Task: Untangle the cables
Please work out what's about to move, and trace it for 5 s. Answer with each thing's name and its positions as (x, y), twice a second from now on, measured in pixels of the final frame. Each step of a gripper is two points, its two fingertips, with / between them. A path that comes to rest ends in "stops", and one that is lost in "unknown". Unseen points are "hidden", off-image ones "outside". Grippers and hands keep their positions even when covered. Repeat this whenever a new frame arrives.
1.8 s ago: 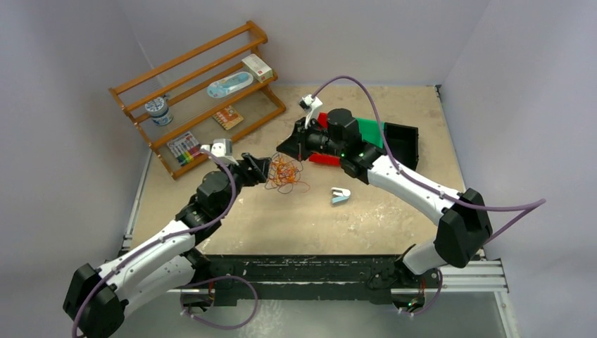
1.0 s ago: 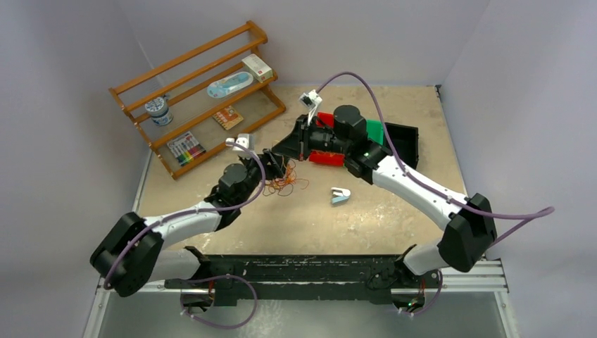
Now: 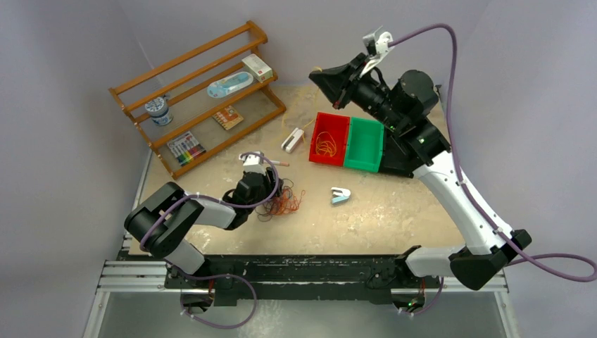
yellow cable: (316, 133) (322, 128) (326, 135) (327, 139) stops
robot's left gripper: (270, 181)/(282, 180) (267, 183)/(273, 182) (252, 174)/(264, 172) (248, 174)/(263, 171) stops
robot's right gripper: (310, 73)/(310, 73) (334, 47)/(334, 47) (325, 69)/(325, 69) (322, 90)/(322, 90) (331, 95)/(331, 95) (325, 101)/(325, 101) (325, 112)/(325, 112) (337, 118)/(337, 118) (327, 134)/(327, 134) (323, 140)/(326, 140) (323, 124)/(336, 121)

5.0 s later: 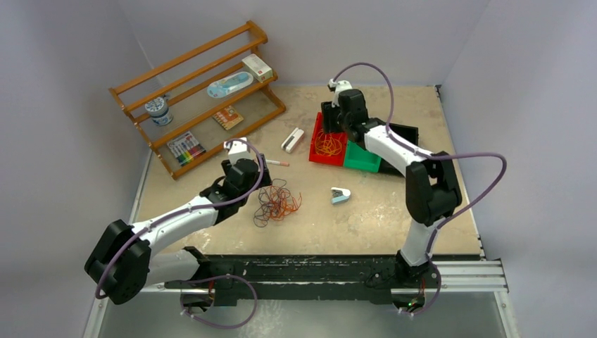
orange cable: (284, 204) (284, 204) (284, 204) (285, 192) (287, 193) (287, 193) (287, 193) (286, 193) (288, 191) stops
dark purple cable: (275, 199) (275, 199) (275, 199) (281, 185) (283, 186) (285, 186) (285, 185) (289, 179) (301, 161) (319, 145) (342, 131)
black cable: (266, 211) (266, 211) (266, 211) (270, 189) (275, 190) (275, 190) (275, 190) (275, 190) hidden hidden hidden
robot's left gripper: (245, 173)/(267, 170) (255, 179)/(275, 178) (263, 192)/(276, 192) (285, 172)/(286, 173) (268, 182)/(283, 186) (268, 183)/(283, 186) (267, 183)/(282, 186) (263, 182)/(280, 184) (264, 178)/(279, 179) stops
robot's right gripper: (323, 124)/(336, 121) (314, 144)/(326, 139) (300, 173)/(311, 167) (302, 180)/(313, 175) (302, 174)/(314, 169) (293, 170)/(303, 166) (295, 172)/(298, 170) (299, 150)/(299, 150) (322, 115)/(322, 115) (355, 84)/(355, 84) (390, 71)/(391, 71)

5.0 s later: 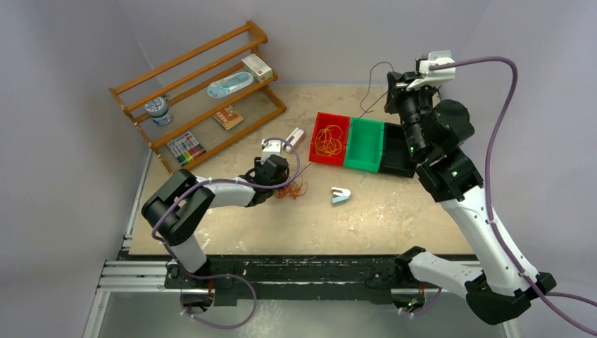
orange cable: (290, 189) (290, 188) (285, 184) (273, 179) (268, 178) (271, 180) (269, 181) (268, 180) (262, 182) (256, 184) (254, 184)
dark purple cable: (343, 130) (369, 126) (392, 127) (408, 129) (422, 135) (431, 151) (418, 154) (443, 162) (448, 175) (431, 171) (349, 160)
black cable: hidden hidden hidden (253, 186) (247, 186) (243, 186) (241, 188) (239, 188) (233, 188) stops
robot's left gripper: (267, 176)/(280, 177) (266, 176)/(281, 177) (262, 177)/(278, 176) (244, 179)/(261, 173) (238, 178)/(254, 171) (233, 178)/(250, 170) (236, 174)/(238, 173) (230, 177)/(231, 177) (220, 177)/(221, 176) (215, 174)/(220, 170) (222, 157)/(239, 149)
robot's right gripper: (393, 71)/(393, 71) (443, 68)/(443, 68) (486, 69)/(486, 70) (511, 71)/(511, 71) (538, 75)/(539, 75) (571, 84)/(571, 84) (515, 68)/(515, 68) (588, 94)/(588, 94) outside outside (419, 84)/(419, 84)

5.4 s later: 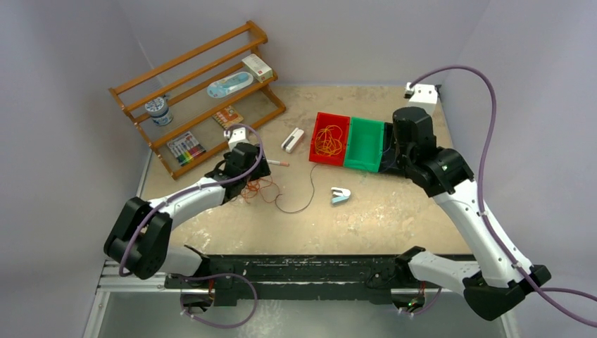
orange cable: (256, 188) (256, 188) (256, 190) (255, 190) (255, 190) (254, 190) (248, 190) stops
dark purple cable: (325, 177) (328, 191) (324, 191) (321, 191) (321, 191) (322, 189) (332, 183) (368, 191) (364, 199) (356, 192) (331, 174)
robot's left gripper: (248, 169)/(267, 165) (250, 167)/(269, 163) (258, 174)/(277, 171) (256, 182)/(275, 179) (256, 183)/(274, 181) (254, 183)/(272, 180) (248, 181)/(259, 178) (245, 175)/(246, 174) (236, 174)/(246, 171) (233, 167)/(249, 161) (231, 164)/(247, 158)
robot's right gripper: (407, 129)/(407, 129) (396, 149)/(413, 152) (338, 152)/(355, 150) (307, 173)/(323, 174) (302, 174)/(314, 177) (301, 168)/(306, 170) (323, 149)/(323, 149) (360, 147)/(360, 147) (347, 156)/(347, 156) (339, 122)/(339, 122) (310, 95)/(310, 95)

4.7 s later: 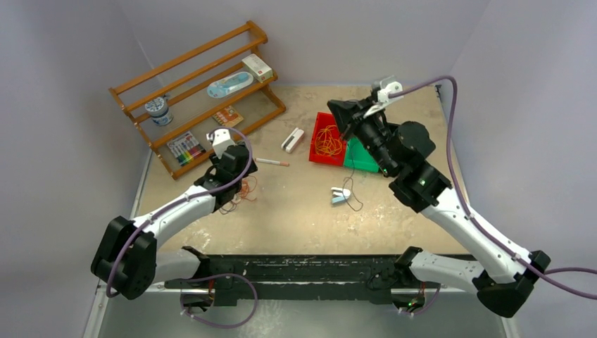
dark purple cable: (352, 183) (314, 165) (313, 186) (315, 194) (315, 192) (316, 192) (316, 192) (316, 193) (316, 194) (318, 194) (322, 194)
robot's left gripper: (233, 165)/(249, 159) (227, 163)/(243, 156) (228, 163)/(244, 157) (249, 167)/(265, 164) (268, 174)/(284, 174) (273, 177)/(288, 177) (270, 176)/(285, 176) (264, 175)/(279, 174) stops
robot's right gripper: (329, 101)/(329, 101) (292, 108)/(292, 108) (292, 168)/(292, 168) (299, 179)/(300, 179) (305, 180)/(318, 176) (309, 175)/(330, 165) (306, 182)/(324, 166) (300, 199)/(317, 181) (302, 197)/(319, 181) (301, 190)/(309, 184) (311, 183)/(311, 183)

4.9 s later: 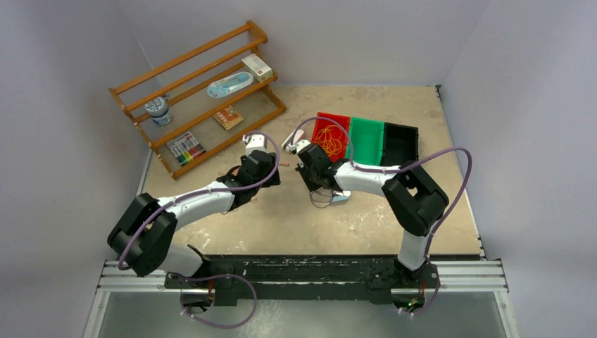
dark purple cable: (322, 194) (323, 191) (323, 190) (321, 193) (321, 193) (319, 191) (315, 185) (326, 174) (348, 157) (366, 144) (363, 147)
robot's right gripper: (310, 183)/(310, 183) (319, 159)/(319, 159) (315, 170)/(315, 170) (310, 197)/(317, 190) (319, 179)/(341, 169) (319, 193)/(338, 183) (323, 183)/(326, 182) (324, 163)/(324, 163) (371, 133)/(371, 133) (377, 137)/(377, 137) (367, 138)/(367, 138)

